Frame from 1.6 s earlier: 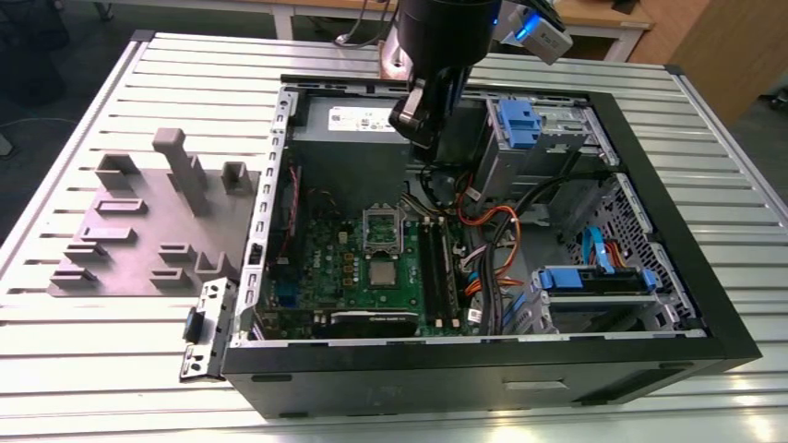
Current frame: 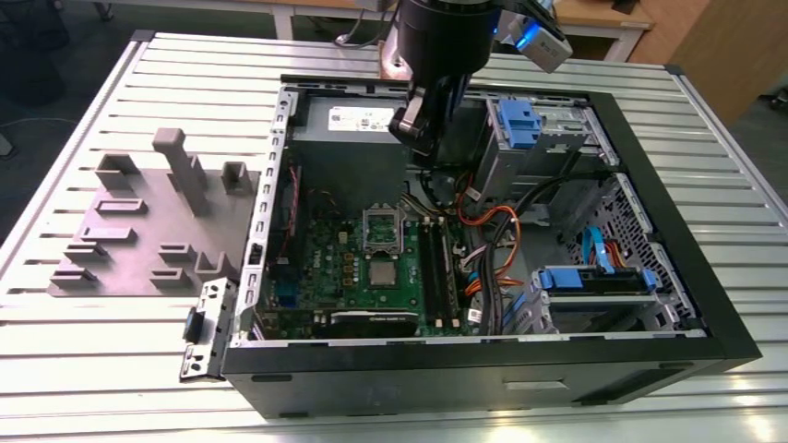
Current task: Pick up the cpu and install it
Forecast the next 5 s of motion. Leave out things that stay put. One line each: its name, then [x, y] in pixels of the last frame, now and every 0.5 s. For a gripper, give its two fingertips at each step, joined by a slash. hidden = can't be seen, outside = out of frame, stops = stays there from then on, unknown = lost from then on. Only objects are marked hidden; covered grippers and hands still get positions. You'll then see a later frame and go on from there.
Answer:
gripper: [427, 167]/[426, 167] [427, 167]/[426, 167] [426, 167]/[426, 167] [427, 172]/[427, 172] [431, 175]/[430, 176] [433, 171]/[433, 171] [433, 177]/[433, 178] [434, 183]/[433, 183] [433, 185]/[433, 185] stops

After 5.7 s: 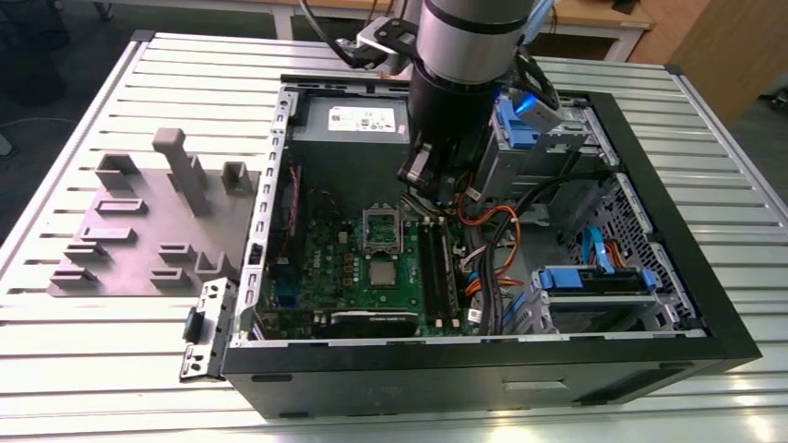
gripper: [431, 197]/[431, 197] [432, 203]/[432, 203] [437, 205]/[436, 205] [439, 208]/[438, 208] [438, 212]/[437, 212] stops

